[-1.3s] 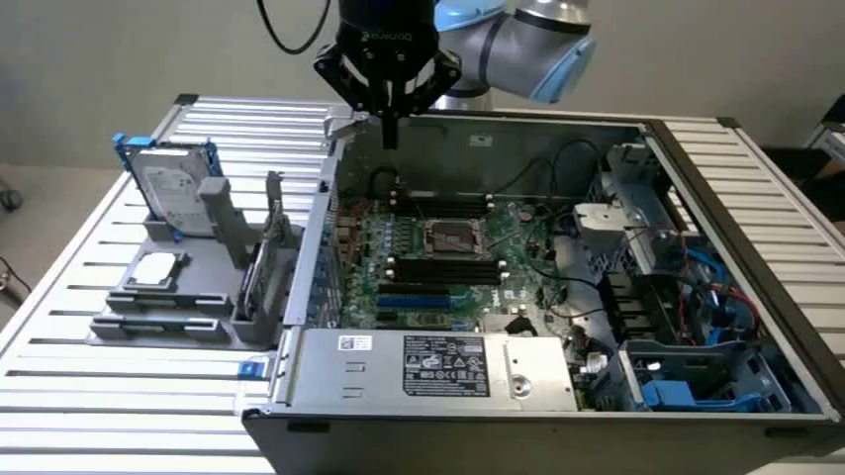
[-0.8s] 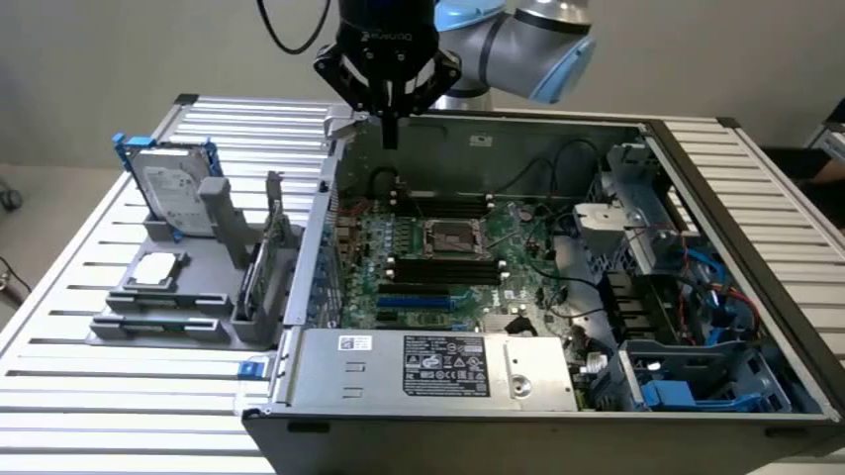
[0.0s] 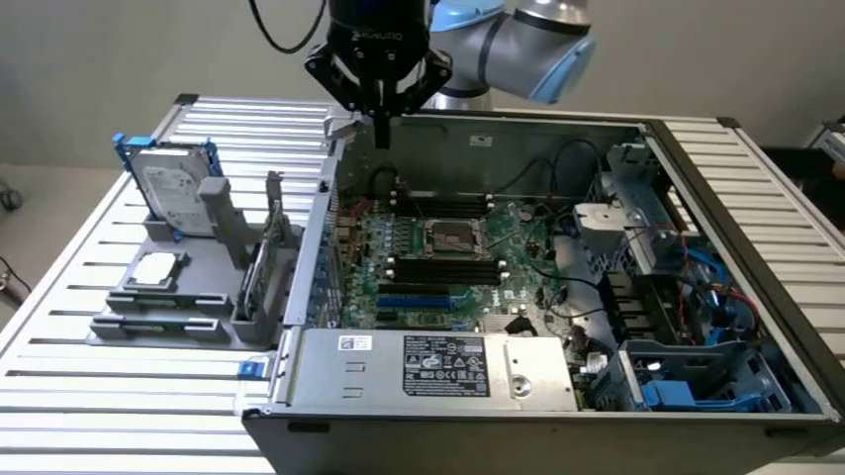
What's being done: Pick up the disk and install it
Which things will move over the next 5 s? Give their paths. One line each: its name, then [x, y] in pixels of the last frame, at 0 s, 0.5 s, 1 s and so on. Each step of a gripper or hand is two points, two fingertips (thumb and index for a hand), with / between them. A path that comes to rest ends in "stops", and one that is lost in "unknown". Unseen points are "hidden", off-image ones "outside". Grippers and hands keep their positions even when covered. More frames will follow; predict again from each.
bystander's hand: outside outside outside outside outside outside outside outside [397, 51]/[407, 57] [545, 51]/[553, 58] [640, 53]/[647, 59]
gripper: [385, 152]/[385, 152] [363, 151]/[363, 151] [341, 150]/[341, 150] [323, 145]/[322, 145] [310, 138]/[309, 137] [296, 135]/[296, 135] [281, 130]/[280, 130] [263, 128]/[262, 128] [246, 125]/[246, 125] [228, 121]/[227, 121] [208, 120]/[208, 120]

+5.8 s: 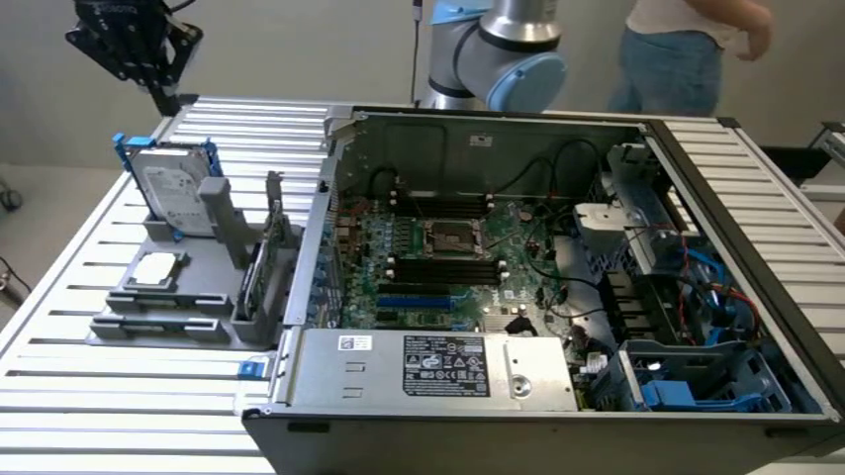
bystander's hand: [741, 54]/[750, 59] [807, 43]/[815, 50] outside outside outside outside outside outside outside outside outside
gripper: [175, 119]/[174, 119] [157, 116]/[156, 116] [144, 113]/[143, 113] stops

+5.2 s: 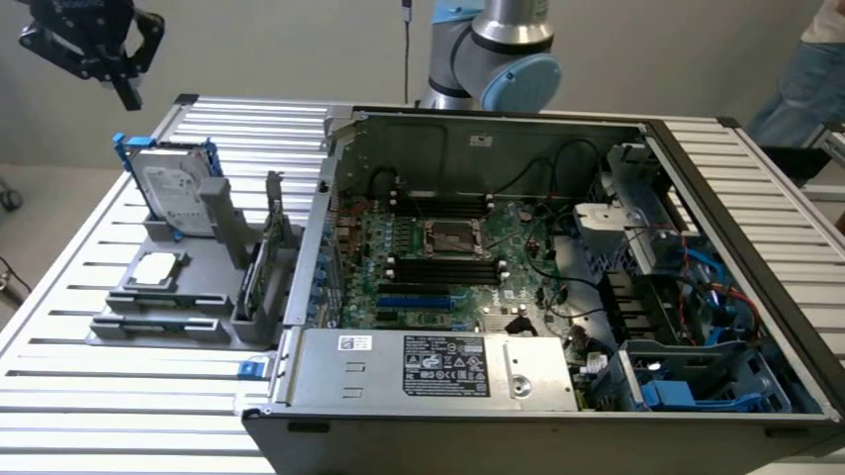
bystander's hand: outside outside outside [826, 65]/[826, 72] [798, 68]/[790, 76] [772, 70]/[763, 78] [775, 69]/[766, 78] [778, 67]/[770, 76] stops

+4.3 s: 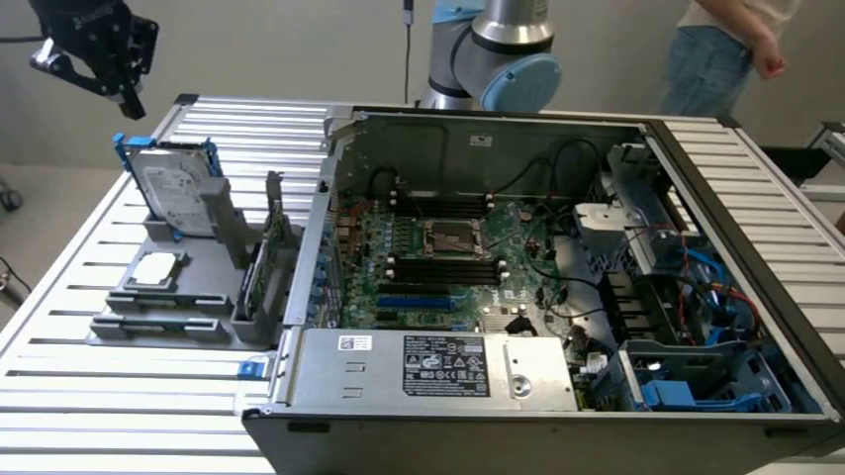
bystander's hand: [782, 66]/[774, 75] [782, 66]/[774, 75] [781, 66]/[774, 75] [781, 66]/[773, 75] [781, 66]/[773, 75] [780, 66]/[773, 75] [781, 66]/[773, 75] [784, 65]/[777, 75] [791, 64]/[783, 73] [807, 61]/[798, 69] [819, 58]/[810, 66]
gripper: [139, 122]/[139, 122] [139, 123]/[138, 123] [138, 124]/[137, 124] [138, 125]/[138, 126] [138, 126]/[138, 126] [139, 125]/[138, 125] [141, 121]/[135, 129] [144, 117]/[129, 136] [147, 121]/[130, 143] [149, 127]/[133, 149] [152, 133]/[137, 155]

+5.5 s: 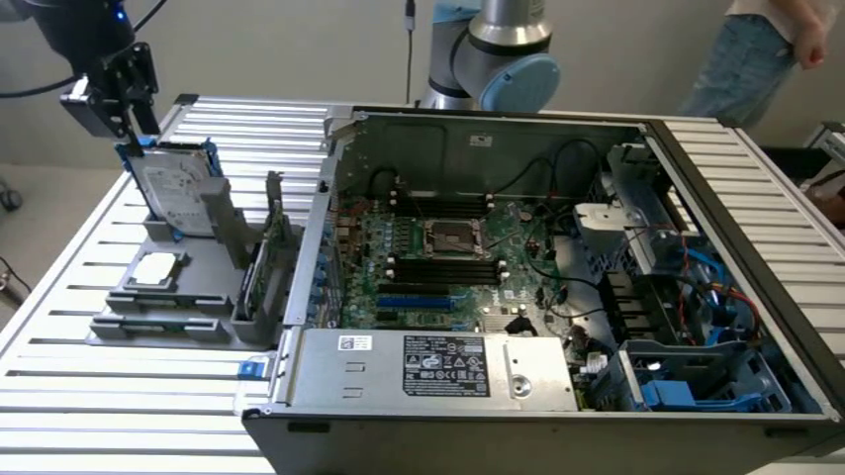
bystander's hand: [824, 57]/[815, 66] [824, 56]/[815, 65] [823, 55]/[813, 64] [820, 54]/[810, 63] [818, 54]/[808, 63] [817, 54]/[807, 63] [816, 54]/[807, 63] [816, 54]/[807, 63] [816, 54]/[807, 63] [815, 54]/[806, 63] [831, 35]/[825, 43]
gripper: [154, 139]/[140, 161] [156, 145]/[143, 167] [158, 151]/[145, 173] [159, 157]/[146, 179] [162, 162]/[149, 184] stops

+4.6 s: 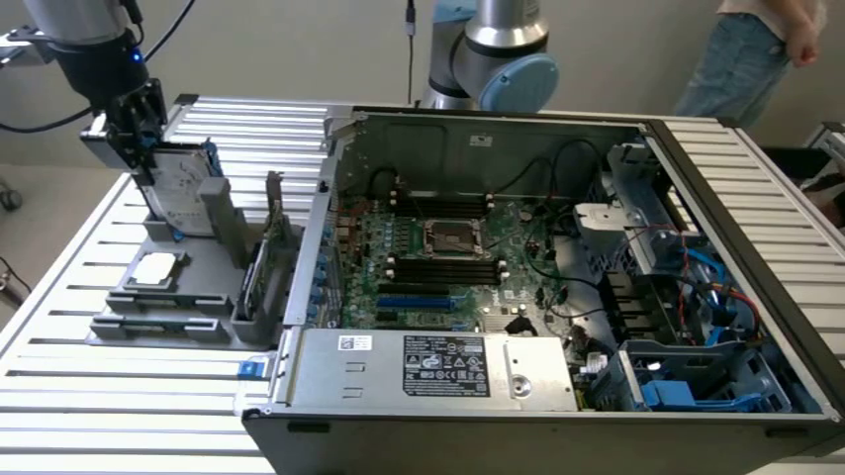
bystander's hand: [815, 54]/[805, 63] [835, 30]/[830, 38] [832, 35]/[826, 43] [812, 59]/[803, 69] [818, 59]/[809, 68] [823, 59]/[815, 67] [826, 57]/[817, 66] outside outside outside outside

